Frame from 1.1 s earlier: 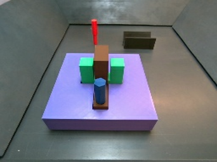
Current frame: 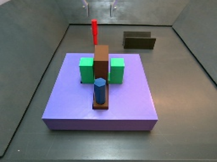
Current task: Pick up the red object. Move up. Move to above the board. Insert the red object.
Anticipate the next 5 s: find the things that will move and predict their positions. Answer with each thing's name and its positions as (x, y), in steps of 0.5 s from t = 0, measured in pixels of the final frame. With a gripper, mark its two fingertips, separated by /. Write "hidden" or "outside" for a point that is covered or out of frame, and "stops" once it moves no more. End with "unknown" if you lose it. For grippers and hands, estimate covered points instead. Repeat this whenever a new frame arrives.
red peg: (95, 31) (95, 31) (91, 32) (93, 31) (91, 31) (89, 21) (88, 7) hidden hidden hidden hidden
gripper: (110, 16)/(88, 16) (104, 25)/(84, 25) (96, 31)/(87, 31) (97, 31)/(88, 31) (96, 30)/(86, 30) (94, 32)/(85, 31) (94, 12)/(83, 12) outside outside outside outside

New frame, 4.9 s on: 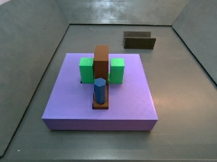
red peg: hidden hidden hidden (99, 0) (99, 19) (100, 35) (102, 41) (103, 46) (104, 51) stops
gripper: outside outside outside outside (107, 19)/(91, 19) (107, 40)/(93, 40) (108, 41)/(94, 41) (111, 49)/(97, 49) (111, 51)/(98, 51) (108, 51)/(95, 50) (110, 53)/(97, 52)

